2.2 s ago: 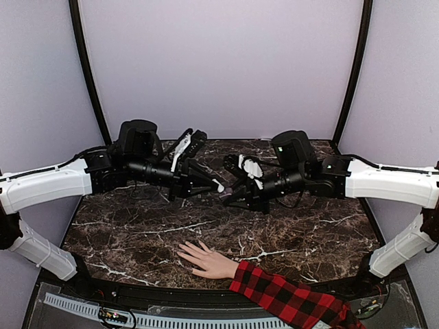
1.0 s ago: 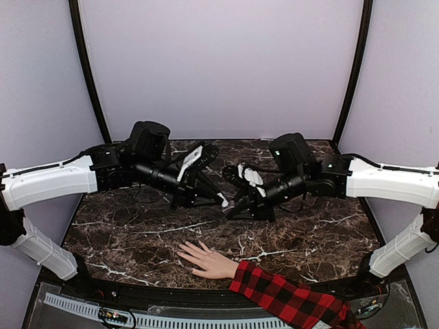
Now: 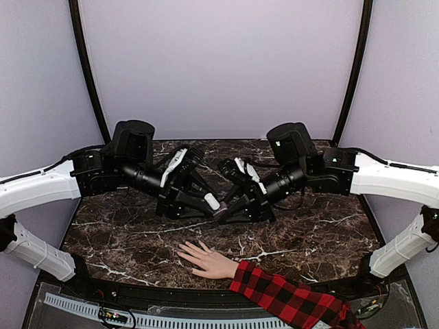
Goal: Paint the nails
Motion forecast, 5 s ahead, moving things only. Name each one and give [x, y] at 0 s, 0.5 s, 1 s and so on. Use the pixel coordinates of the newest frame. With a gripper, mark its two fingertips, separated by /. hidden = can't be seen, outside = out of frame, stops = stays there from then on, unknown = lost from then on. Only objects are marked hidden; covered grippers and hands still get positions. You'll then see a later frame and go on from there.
mauve nail polish bottle: [221, 213] [223, 193] [225, 173] [226, 163] [226, 163] [226, 164] [226, 169] [226, 174] [226, 179] [224, 165] [223, 156]
white nail polish brush cap: [212, 202] [216, 181] [219, 160] [221, 150] [221, 151] [222, 152] [222, 157] [222, 162] [222, 166] [219, 151] [218, 142]
robot's left gripper: [218, 198]/[212, 215] [210, 175]/[212, 193] [208, 148]/[216, 159] [214, 140]/[223, 147] [219, 142]/[225, 146] [222, 143]/[225, 145] [221, 144]/[224, 146] [226, 148]/[226, 151] [226, 159]/[224, 164] [213, 145]/[213, 156] [201, 131]/[208, 140]
robot's right gripper: [218, 221]/[216, 214] [219, 183]/[220, 175] [221, 168]/[225, 162] [221, 168]/[225, 162] [221, 168]/[225, 162] [222, 167]/[226, 161] [220, 168]/[224, 162] [221, 174]/[223, 167] [222, 188]/[221, 180] [220, 169]/[221, 162] [219, 159]/[222, 153]

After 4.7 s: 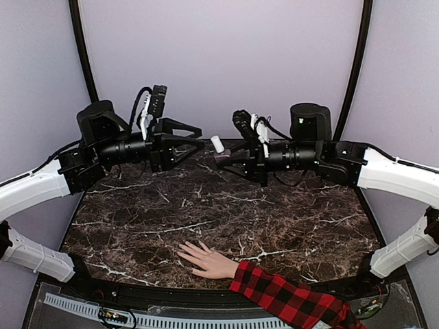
mauve nail polish bottle: [223, 158] [223, 154] [221, 154] [221, 154] [220, 155] [220, 158] [220, 171] [220, 171] [219, 160] [218, 156] [216, 152]
white nail polish brush cap: [217, 144] [218, 141] [216, 143] [216, 143] [215, 143] [216, 146] [216, 158] [216, 158] [215, 146] [213, 143] [212, 140]
robot's left gripper: [201, 132]/[203, 144] [204, 133]/[211, 141] [211, 137]/[218, 142] [216, 137]/[218, 139] [216, 137]/[218, 139] [217, 140]/[218, 142] [219, 149]/[218, 154] [219, 151]/[215, 160] [197, 124]/[199, 137] [203, 131]/[210, 138] [208, 132]/[214, 136]
robot's right gripper: [218, 164]/[220, 157] [218, 160]/[222, 154] [216, 160]/[220, 154] [216, 160]/[220, 154] [216, 161]/[220, 155] [215, 164]/[218, 158] [215, 178]/[215, 171] [216, 180]/[214, 173] [215, 166]/[216, 159] [214, 155]/[217, 150] [211, 156]/[215, 150]

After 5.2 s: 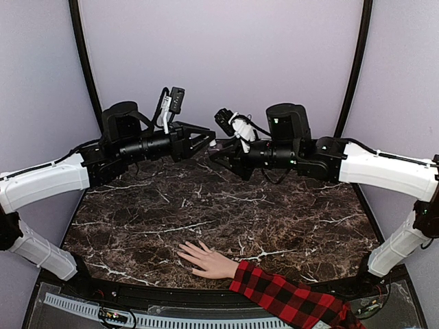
mauve nail polish bottle: [215, 151] [215, 150] [215, 149] [218, 151] [220, 158] [220, 163] [219, 153] [216, 146] [214, 147] stops
white nail polish brush cap: [211, 139] [211, 137] [210, 135] [212, 137] [215, 144] [215, 148] [213, 138] [211, 132] [209, 133] stops
robot's left gripper: [209, 132]/[214, 135] [212, 134]/[215, 136] [213, 133]/[215, 135] [217, 133]/[217, 135] [222, 146]/[219, 150] [223, 151]/[219, 155] [217, 137]/[213, 149] [204, 124]/[206, 135] [208, 125]/[211, 133] [212, 130]/[213, 135] [212, 130]/[213, 133]
robot's right gripper: [211, 157]/[215, 152] [211, 155]/[215, 150] [210, 153]/[214, 147] [212, 153]/[214, 147] [216, 169]/[214, 162] [217, 175]/[215, 168] [212, 163]/[211, 156] [212, 149]/[214, 142] [209, 155]/[211, 149] stops

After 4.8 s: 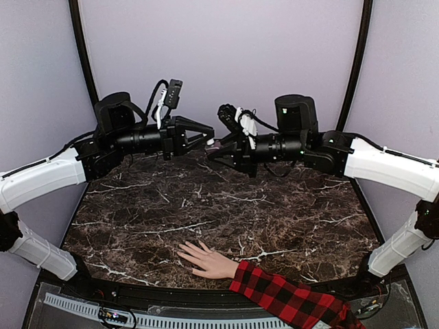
mauve nail polish bottle: [213, 149] [213, 149] [213, 148] [214, 146] [215, 145] [217, 149] [217, 153] [218, 144] [218, 130] [211, 138] [211, 136]
white nail polish brush cap: [209, 137] [209, 136] [210, 136] [211, 135] [212, 133] [213, 137] [213, 139] [214, 130] [215, 117] [206, 125] [206, 124]
robot's left gripper: [212, 131]/[213, 134] [212, 131]/[213, 134] [212, 132]/[214, 135] [212, 129]/[215, 130] [214, 130]/[216, 131] [218, 134]/[217, 137] [218, 138]/[216, 142] [206, 123]/[204, 135] [196, 114]/[201, 122] [205, 120]/[212, 125] [208, 119]/[211, 120]
robot's right gripper: [209, 157]/[211, 150] [208, 156]/[210, 151] [210, 155]/[212, 149] [211, 149]/[216, 144] [211, 150]/[214, 145] [212, 158]/[212, 152] [213, 163]/[211, 157] [212, 153]/[210, 146] [212, 135]/[215, 129] [207, 142]/[211, 137] [205, 141]/[210, 136]

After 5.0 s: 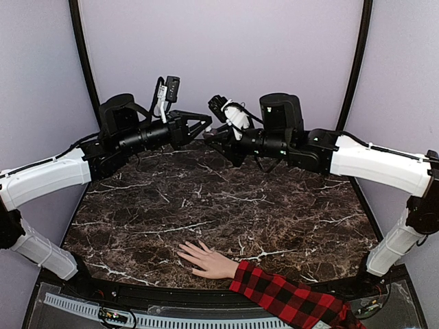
mauve nail polish bottle: [211, 136] [215, 141] [217, 149] [216, 156] [217, 142] [216, 137] [215, 138] [216, 135] stops
white nail polish brush cap: [206, 124] [212, 129] [212, 135] [211, 141] [213, 129] [212, 124] [210, 126] [212, 124] [214, 124] stops
robot's left gripper: [208, 119]/[211, 120] [215, 121]/[215, 123] [220, 137]/[218, 141] [222, 140]/[214, 150] [192, 102]/[193, 113] [201, 115]/[208, 119] [207, 120]/[213, 122] [211, 121]/[214, 121] [214, 119]/[216, 121] [220, 125]/[218, 128] [222, 134]/[219, 137]
robot's right gripper: [205, 141]/[210, 136] [209, 145]/[211, 139] [213, 164]/[212, 157] [211, 166]/[208, 160] [211, 148]/[212, 142] [210, 143]/[215, 137] [211, 141]/[217, 136] [212, 140]/[217, 135] [212, 141]/[215, 135] [214, 152]/[214, 146] [217, 163]/[214, 157]

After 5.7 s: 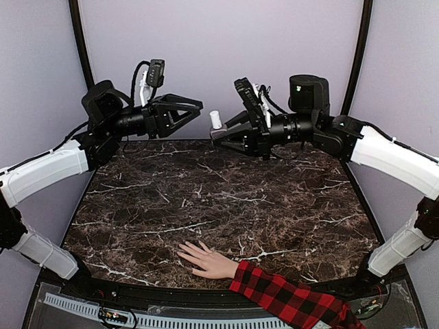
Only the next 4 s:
mauve nail polish bottle: [219, 134] [215, 132] [212, 138] [214, 135] [215, 138] [212, 144] [211, 147] [212, 140] [212, 133]
white nail polish brush cap: [216, 120] [211, 119] [207, 127] [208, 125] [210, 127] [208, 132] [207, 135] [209, 129] [209, 121]
robot's left gripper: [201, 104]/[198, 111] [202, 108]/[206, 112] [213, 121]/[217, 123] [215, 121]/[217, 121] [218, 121]/[219, 122] [218, 126]/[215, 129] [219, 131]/[215, 135] [211, 114]/[209, 121] [203, 110]/[209, 113]
robot's right gripper: [214, 141]/[214, 135] [210, 136]/[214, 131] [210, 141]/[215, 136] [210, 140]/[215, 135] [210, 143]/[213, 138] [207, 152]/[207, 147] [208, 159]/[205, 153] [206, 151]/[207, 146] [211, 135]/[215, 130]

